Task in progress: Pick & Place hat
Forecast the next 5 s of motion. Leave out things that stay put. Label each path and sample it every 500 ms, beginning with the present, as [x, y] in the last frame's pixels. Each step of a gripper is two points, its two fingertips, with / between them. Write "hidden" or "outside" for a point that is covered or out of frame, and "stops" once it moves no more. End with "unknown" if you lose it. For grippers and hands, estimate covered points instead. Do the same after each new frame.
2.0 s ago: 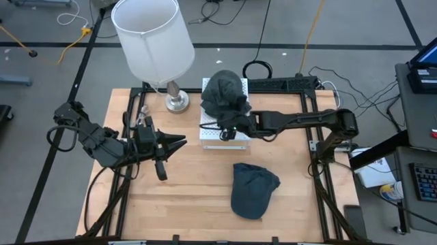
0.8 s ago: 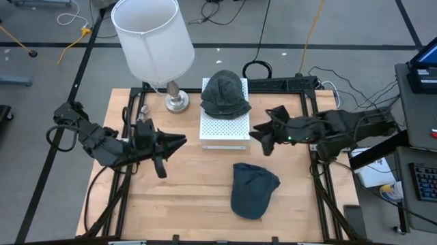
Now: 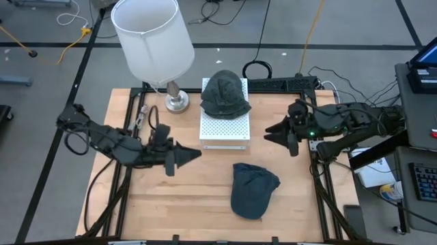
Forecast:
dark blue baseball cap: [253, 191] [253, 191] [253, 191] [253, 191] [253, 191] [254, 191] [255, 192] [254, 192] [251, 194] [246, 195] [240, 194]
dark blue baseball cap: [252, 189] [252, 189] [252, 189] [252, 189] [252, 189] [252, 189] [252, 189] [248, 187] [244, 186] stops
robot's left gripper: [202, 152]/[202, 153] [219, 177]/[221, 179] [217, 193]/[225, 199] [221, 194]/[231, 202] [231, 190]/[240, 200] [238, 193]/[243, 203] [240, 197]/[243, 203] [242, 203]/[242, 203] [240, 209]/[240, 209] [223, 207]/[223, 207] [217, 208]/[217, 208]
robot's right gripper: [264, 137]/[265, 131] [269, 150]/[269, 143] [270, 153]/[270, 147] [269, 153]/[269, 146] [275, 165]/[272, 158] [277, 166]/[274, 158] [277, 166]/[273, 158] [277, 166]/[274, 159] [277, 167]/[275, 160] [278, 168]/[274, 160] [266, 165]/[262, 154]

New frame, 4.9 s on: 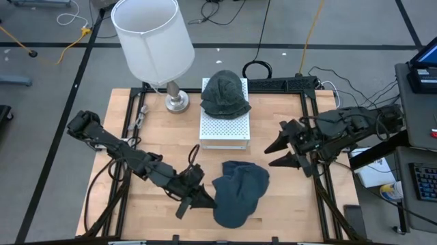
dark blue baseball cap: [240, 195] [239, 194] [238, 193] [238, 194] [240, 195] [250, 195] [260, 195] [245, 175] [236, 145] [240, 134] [236, 130]
robot's left gripper: [217, 207]/[217, 207] [215, 205]/[215, 205] [214, 204]/[213, 204] [214, 205]/[214, 206] [212, 207]/[211, 208] [213, 205]/[213, 205] [207, 198]/[207, 204] [198, 188]/[197, 200] [208, 167]/[206, 178] [207, 157]/[205, 167] [194, 150]/[191, 160]
robot's right gripper: [268, 164]/[264, 153] [261, 167]/[258, 156] [256, 163]/[252, 152] [241, 172]/[237, 162] [252, 182]/[247, 174] [257, 188]/[256, 187] [268, 188]/[267, 188] [254, 171]/[254, 170] [242, 136]/[241, 136] [240, 129]/[240, 128] [242, 128]/[241, 127]

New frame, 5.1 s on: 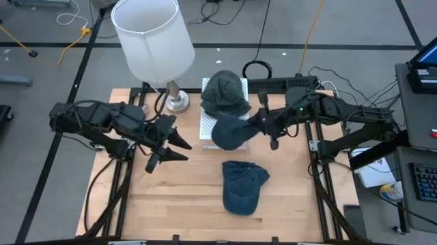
dark blue baseball cap: [234, 130] [226, 119] [223, 113] [223, 112] [223, 112] [223, 112] [223, 111] [221, 103] [223, 110] stops
robot's right gripper: [242, 125]/[241, 124] [234, 107]/[234, 106] [227, 102]/[227, 101] [223, 99]/[223, 98] [219, 97]/[219, 96] [219, 97]/[219, 96] [221, 96]/[220, 91] [222, 87]/[223, 76] [224, 99]/[224, 90] [227, 93]/[227, 93] [227, 117]/[227, 112]

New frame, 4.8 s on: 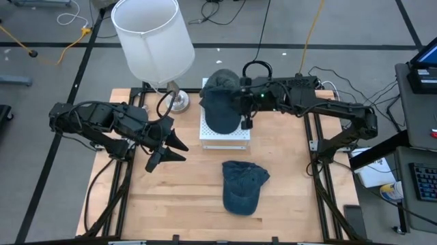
dark blue baseball cap: [223, 110] [224, 110] [224, 110] [224, 110] [224, 110] [223, 109] [224, 111] [225, 119] stops
robot's right gripper: [227, 105]/[227, 102] [238, 131]/[238, 123] [244, 125]/[247, 117] [241, 122]/[244, 114] [236, 122]/[238, 116] [236, 122]/[237, 118] [236, 124]/[236, 124] [238, 134]/[238, 134] [244, 131]/[244, 131] [239, 127]/[239, 127] [239, 119]/[239, 118]

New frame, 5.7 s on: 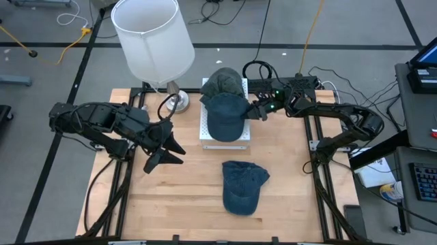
robot's left gripper: [186, 154]/[183, 162] [184, 156]/[182, 165] [184, 158]/[181, 166] [184, 158]/[181, 166] [184, 158]/[181, 166] [184, 158]/[181, 166] [184, 158]/[181, 166] [184, 157]/[181, 166] [180, 131]/[179, 142] [174, 127]/[172, 138] [179, 129]/[178, 139]
robot's right gripper: [240, 116]/[239, 115] [241, 119]/[240, 116] [247, 117]/[247, 114] [247, 112]/[247, 106] [239, 124]/[238, 115] [229, 124]/[229, 115] [227, 123]/[228, 114] [234, 121]/[234, 113] [246, 141]/[245, 133] [256, 173]/[255, 170] [265, 192]/[266, 193]

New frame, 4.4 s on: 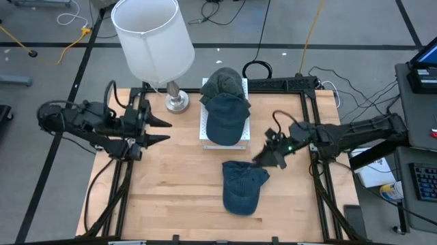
robot's left gripper: [173, 126]/[171, 137] [179, 130]/[178, 140] [179, 128]/[177, 138] [179, 129]/[177, 139] [179, 135]/[176, 145] stops
robot's right gripper: [253, 165]/[252, 161] [264, 191]/[265, 191] [264, 205]/[268, 208] [251, 205]/[255, 207] [251, 184]/[254, 184] [255, 166]/[261, 163] [257, 172]/[264, 168] [257, 176]/[263, 171] [257, 176]/[258, 175] [258, 178]/[258, 177] [257, 179]/[257, 179]

